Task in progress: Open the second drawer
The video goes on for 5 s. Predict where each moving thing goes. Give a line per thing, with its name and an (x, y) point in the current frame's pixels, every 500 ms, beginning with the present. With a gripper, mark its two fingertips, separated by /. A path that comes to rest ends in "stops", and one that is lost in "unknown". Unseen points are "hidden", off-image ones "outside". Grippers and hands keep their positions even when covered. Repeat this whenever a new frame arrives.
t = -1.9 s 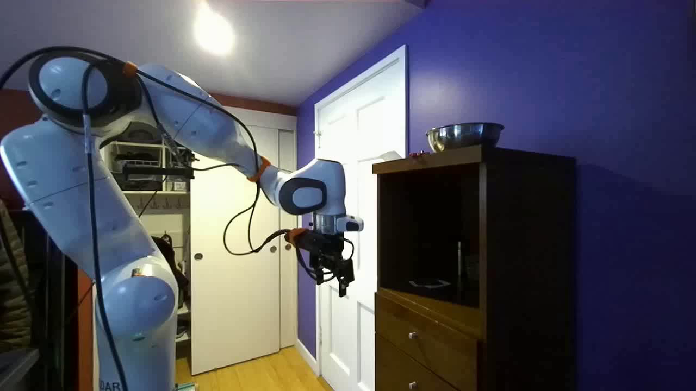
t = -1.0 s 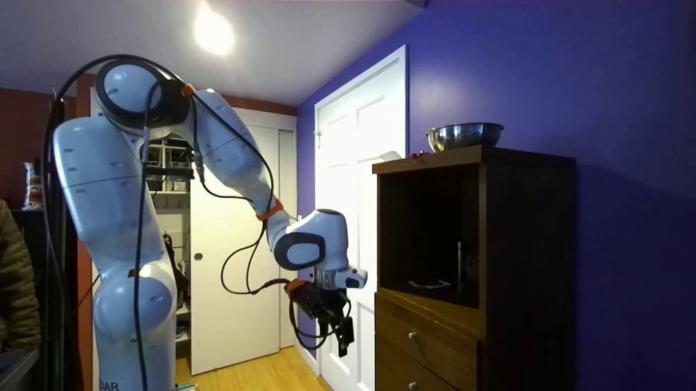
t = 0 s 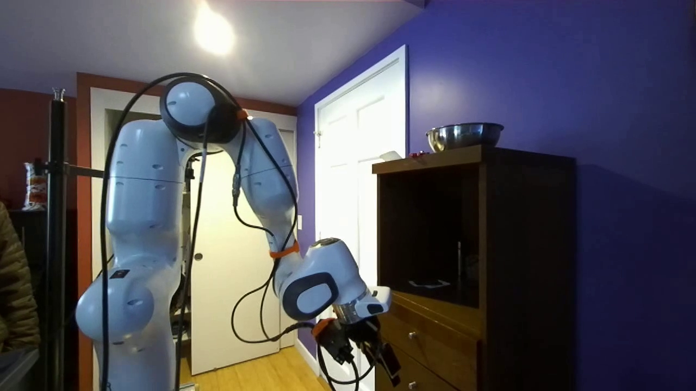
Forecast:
gripper: (395, 382)/(374, 364) (394, 380)/(372, 363) outside/(371, 379) outside/(364, 377) outside/(361, 380) outside/(367, 390) outside/(382, 380) outside/(384, 380) (418, 383)/(393, 364) (417, 384)/(392, 365) (407, 382)/(385, 365)

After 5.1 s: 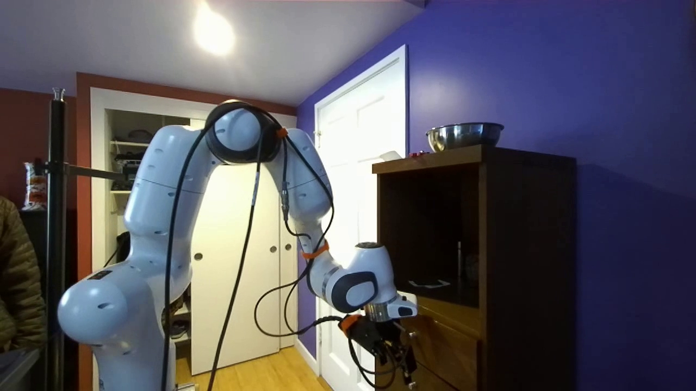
gripper: (406, 381)/(384, 364) outside/(384, 376) outside/(394, 381) (414, 390)/(409, 388) outside/(409, 389) outside/(406, 390) outside outside outside outside/(396, 388) (384, 368)/(352, 338)

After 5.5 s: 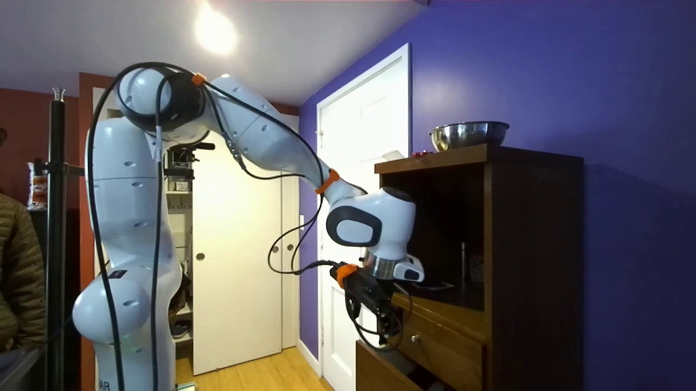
brown wooden drawer: (399, 379) (399, 379) (399, 379) (399, 379) (398, 379) (395, 379) (392, 379) (390, 379) (390, 379) (388, 380) (378, 381)
gripper: (382, 343)/(356, 320) (400, 360)/(373, 340) (390, 356)/(371, 335) (400, 363)/(381, 344) (409, 373)/(386, 359) outside/(374, 381) outside/(372, 376) (393, 372)/(373, 351) (398, 368)/(378, 349) outside/(376, 372) outside

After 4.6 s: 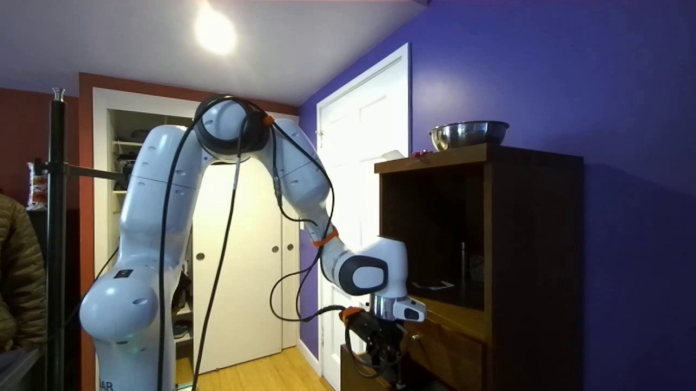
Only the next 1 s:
brown wooden drawer: (387, 380) (376, 381) (372, 382)
gripper: outside/(377, 377) outside outside

